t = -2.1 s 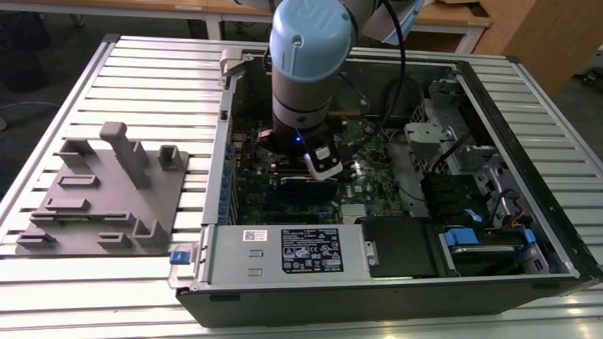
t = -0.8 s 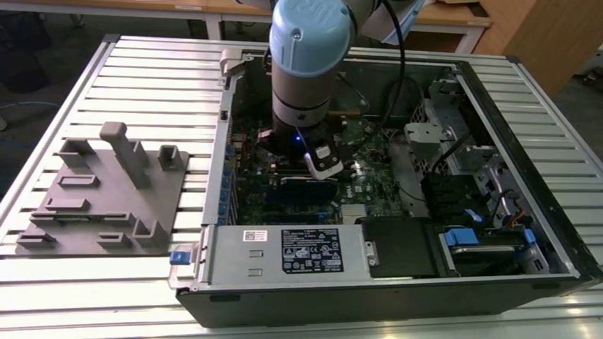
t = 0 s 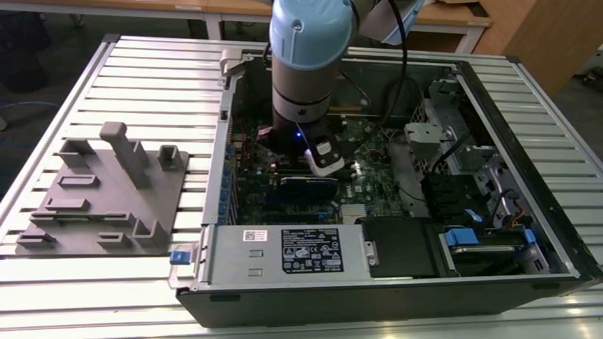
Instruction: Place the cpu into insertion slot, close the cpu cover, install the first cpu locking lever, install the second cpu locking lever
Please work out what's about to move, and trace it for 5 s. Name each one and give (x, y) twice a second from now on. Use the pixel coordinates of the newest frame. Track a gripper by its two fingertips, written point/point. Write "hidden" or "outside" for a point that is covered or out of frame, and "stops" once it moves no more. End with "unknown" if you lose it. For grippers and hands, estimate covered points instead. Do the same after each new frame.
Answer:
metal cpu socket cover: hidden hidden hidden hidden (305, 150) (308, 149) (310, 148) (312, 147) (314, 147) stops
gripper: (294, 164)/(294, 164) (295, 162)/(295, 162) (295, 161)/(295, 161) (295, 159)/(295, 159) (299, 159)/(299, 159) (302, 158)/(302, 158) (304, 157)/(303, 157) (306, 157)/(306, 157) (308, 154)/(308, 154) (310, 151)/(310, 151) (314, 150)/(314, 150)

